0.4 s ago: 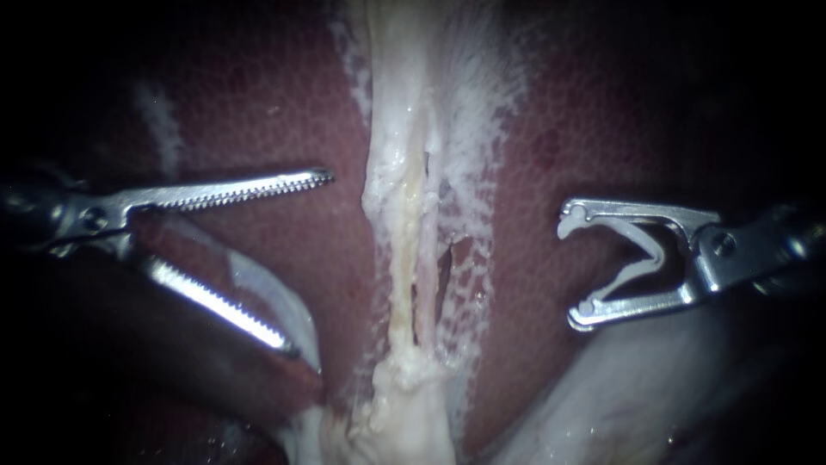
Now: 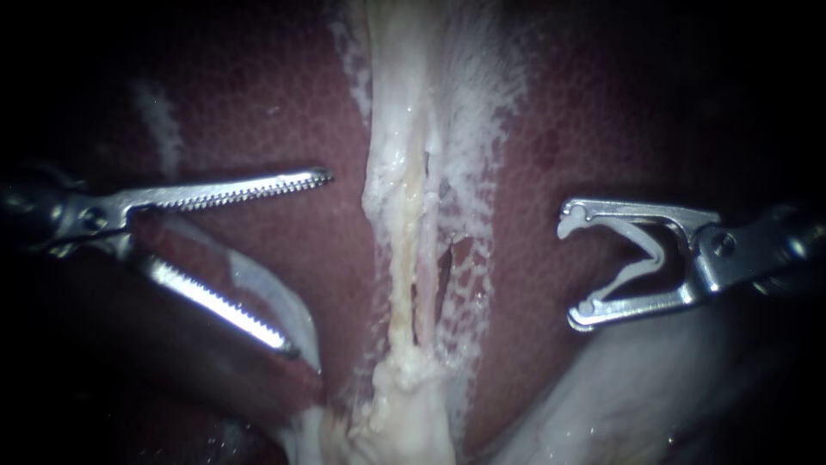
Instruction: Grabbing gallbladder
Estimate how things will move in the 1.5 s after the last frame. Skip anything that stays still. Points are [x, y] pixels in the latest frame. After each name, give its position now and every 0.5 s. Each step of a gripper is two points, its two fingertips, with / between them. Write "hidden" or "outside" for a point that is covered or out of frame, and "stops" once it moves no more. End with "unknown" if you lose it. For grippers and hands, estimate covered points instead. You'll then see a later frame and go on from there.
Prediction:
left gripper: [332, 176]/[296, 353] [350, 158]/[325, 325] [373, 162]/[373, 294] [404, 169]/[412, 229]

